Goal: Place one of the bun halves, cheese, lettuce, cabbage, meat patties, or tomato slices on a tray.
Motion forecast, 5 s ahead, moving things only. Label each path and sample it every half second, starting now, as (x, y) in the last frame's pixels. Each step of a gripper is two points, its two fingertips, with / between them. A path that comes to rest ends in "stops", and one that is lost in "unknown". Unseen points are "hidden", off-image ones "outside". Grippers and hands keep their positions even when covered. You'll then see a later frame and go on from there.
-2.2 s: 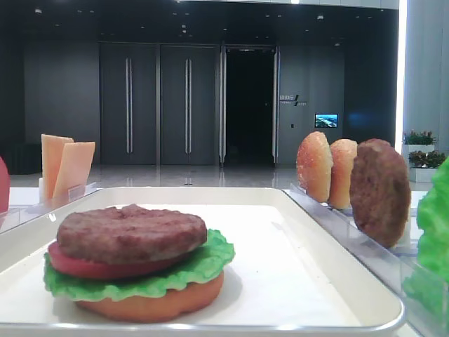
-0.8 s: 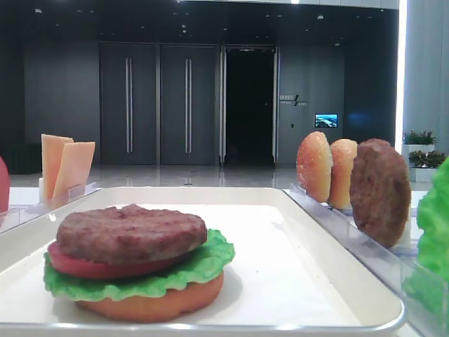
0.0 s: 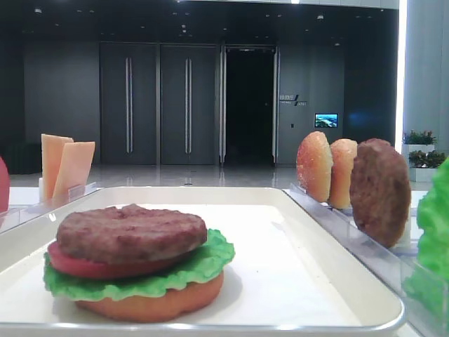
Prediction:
black robot gripper: outside outside outside outside outside outside outside outside outside (0, 128)/(31, 131) (15, 121)/(46, 123)

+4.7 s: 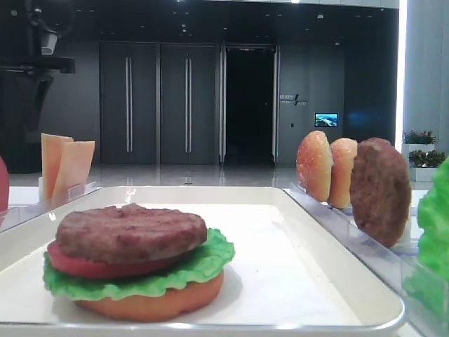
orange cheese slice: (73, 172) (73, 172) (73, 172) (73, 172) (73, 172) (73, 172) (73, 172) (73, 172) (67, 171) (69, 158) (77, 138)
black robot gripper: (0, 128)/(31, 131) (23, 117)/(55, 119) (51, 114)/(83, 115) (55, 114)/(88, 114) (58, 114)/(91, 114) (59, 132)/(92, 132) (60, 149)/(94, 150) (60, 154)/(87, 156) (63, 153)/(76, 155) (70, 140)/(76, 142) (78, 119)/(84, 121)

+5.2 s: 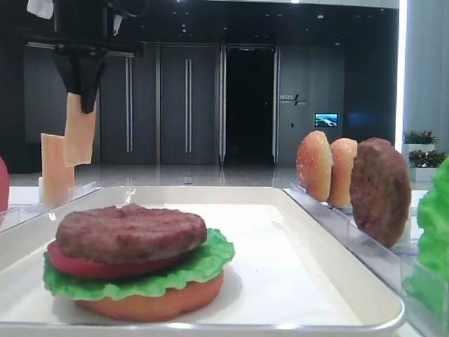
orange cheese slice: (80, 130) (73, 105) (67, 79) (78, 66) (90, 56) (122, 59) (130, 83) (130, 109) (124, 130) (124, 132) (128, 132)
black robot gripper: (81, 111)/(88, 112) (74, 83)/(80, 84) (66, 55)/(73, 56) (74, 41)/(82, 39) (83, 28)/(90, 25) (112, 31)/(120, 27) (121, 51)/(128, 47) (119, 73)/(127, 69) (114, 93)/(121, 88) (114, 96)/(122, 91) (117, 95)/(125, 90)

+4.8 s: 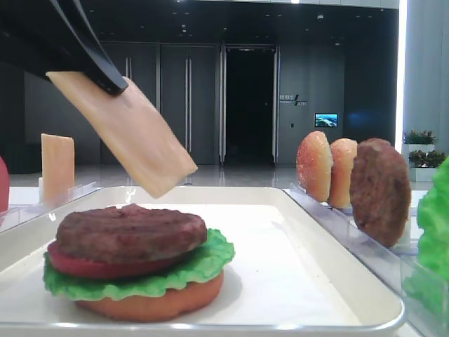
orange cheese slice: (125, 132) (131, 132) (136, 139) (135, 165) (130, 176) (114, 202) (104, 217) stops
black robot gripper: (114, 95)/(122, 91) (120, 95)/(128, 89) (125, 100)/(133, 94) (123, 124)/(132, 118) (120, 135)/(129, 130) (70, 173)/(120, 138) (30, 182)/(107, 138) outside outside outside outside

